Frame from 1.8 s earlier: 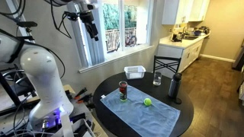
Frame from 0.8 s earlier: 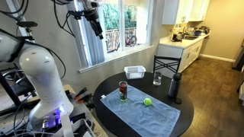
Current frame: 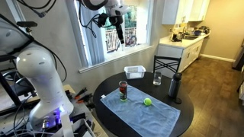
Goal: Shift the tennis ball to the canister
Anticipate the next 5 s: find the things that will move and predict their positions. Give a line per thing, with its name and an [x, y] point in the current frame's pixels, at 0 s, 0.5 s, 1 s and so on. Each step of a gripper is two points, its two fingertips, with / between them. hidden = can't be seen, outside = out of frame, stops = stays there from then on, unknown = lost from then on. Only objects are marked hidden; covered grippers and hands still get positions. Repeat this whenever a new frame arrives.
gripper: [123, 43]/[122, 37] [134, 51]/[134, 43] [140, 64]/[141, 56] [140, 74]/[143, 66] [140, 74]/[143, 66] [141, 74]/[144, 66] [142, 75]/[146, 69] [145, 87]/[149, 82] [148, 94]/[152, 90] [151, 99]/[155, 94] [150, 97]/[153, 92]

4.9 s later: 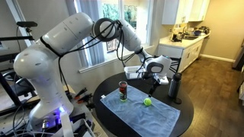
yellow-green tennis ball: [148, 102] [148, 102] [148, 102] [148, 102] [148, 102] [148, 101] [148, 94] [141, 85] [136, 80] stops
gripper: [150, 97]/[153, 92] [150, 97]/[153, 92] [149, 96]/[152, 91] [146, 100]/[150, 95] [146, 103]/[150, 98] [146, 103]/[149, 99] [147, 97]/[150, 93] [140, 86]/[143, 83] [135, 81]/[137, 78] stops

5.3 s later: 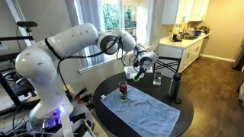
yellow-green tennis ball: [136, 78] [133, 70] [124, 68] [122, 72] [120, 76] [125, 80] [126, 81] [125, 79] [123, 78] [122, 79] [122, 83]
gripper: [135, 79]/[137, 76] [132, 71]/[133, 68] [123, 70]/[124, 67] [122, 73]/[122, 70] [119, 78]/[120, 75] [124, 81]/[126, 78] [125, 83]/[126, 79] [123, 80]/[125, 77] stops

